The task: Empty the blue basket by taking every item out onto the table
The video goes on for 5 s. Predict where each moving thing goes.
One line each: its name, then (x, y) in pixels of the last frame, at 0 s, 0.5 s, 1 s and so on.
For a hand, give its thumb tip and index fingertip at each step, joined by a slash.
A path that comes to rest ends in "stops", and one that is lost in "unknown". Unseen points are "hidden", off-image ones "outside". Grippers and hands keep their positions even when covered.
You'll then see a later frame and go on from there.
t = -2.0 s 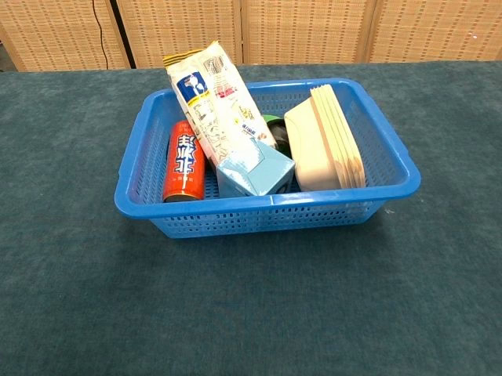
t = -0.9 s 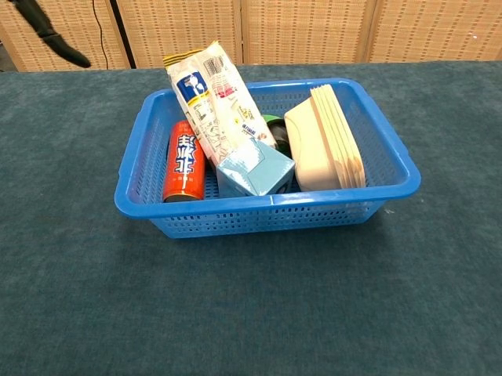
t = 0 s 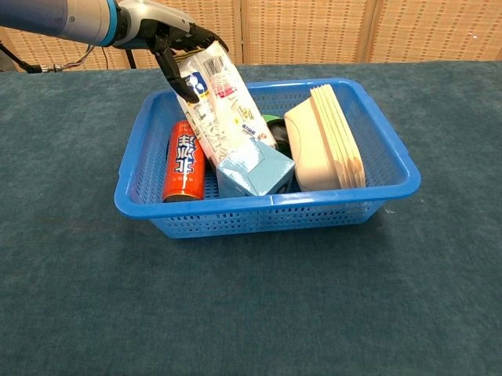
white and yellow wipes pack: (223, 111) (218, 85) (144, 4) (95, 35) (107, 96) stops
light blue box: (255, 177) (254, 177) (250, 175) (250, 175) (250, 175) (250, 175) (250, 175) (250, 175) (255, 167) (223, 102) (120, 62)
left robot hand: (196, 101)/(227, 52) (206, 23)/(226, 17) outside outside outside (125, 63)/(161, 0) (167, 151)/(232, 87) (200, 183)/(265, 124) (223, 170)/(275, 130) (195, 97)/(240, 62) (92, 58)/(128, 22)

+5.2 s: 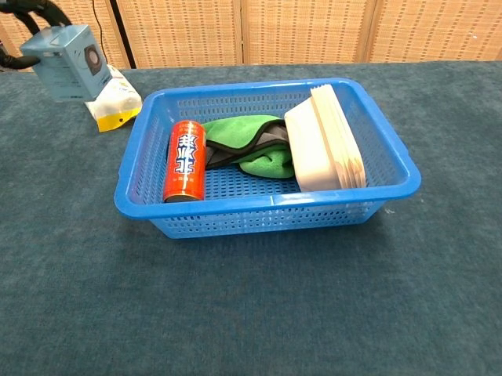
light blue box: (67, 63) (37, 119) (24, 126) stops
orange soda can: (185, 163) (185, 163) (185, 163) (185, 163) (185, 163) (185, 163) (185, 163) (185, 163) (188, 163) (192, 159) (189, 120)
left robot hand: (39, 60)/(71, 26) (49, 94)/(83, 33) (134, 115)/(183, 54) (176, 143)/(238, 85) (172, 132)/(260, 82) (166, 133)/(263, 101) (162, 141)/(260, 125) (166, 149)/(255, 142) (170, 158)/(251, 157) (173, 153)/(242, 155) (168, 112)/(221, 108)

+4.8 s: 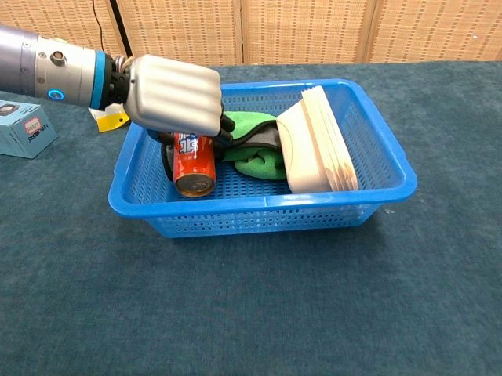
orange soda can: (193, 154) (183, 70) (93, 74) (82, 114) (116, 143) stops
green and gray cloth: (229, 145) (229, 145) (229, 145) (229, 145) (229, 145) (229, 145) (229, 145) (219, 136) (188, 72) (78, 20) (61, 129)
left robot hand: (174, 141)/(231, 141) (159, 68)/(205, 60) (72, 78)/(111, 63) (64, 125)/(97, 99) (99, 110)/(163, 35) (188, 143)/(263, 76) (210, 163)/(278, 110) (214, 137)/(253, 117) (192, 53)/(229, 23) outside (37, 13)/(78, 0)

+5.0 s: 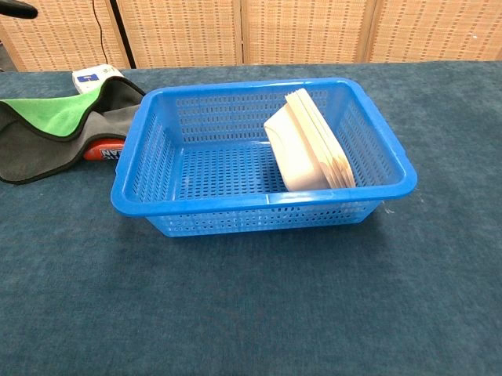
stack of beige trays: (308, 146) (308, 146) (308, 146) (308, 146) (308, 146) (304, 147) (298, 147) (286, 124) (326, 67) (411, 63) (406, 107)
right robot hand: outside (500, 74)/(489, 9) (428, 121)/(342, 53) (366, 132)/(271, 78) (340, 142)/(243, 98) (332, 146)/(229, 125) (325, 151)/(236, 144) (319, 128)/(250, 118) (360, 65)/(291, 43) (449, 55)/(382, 18) (473, 85)/(391, 37)

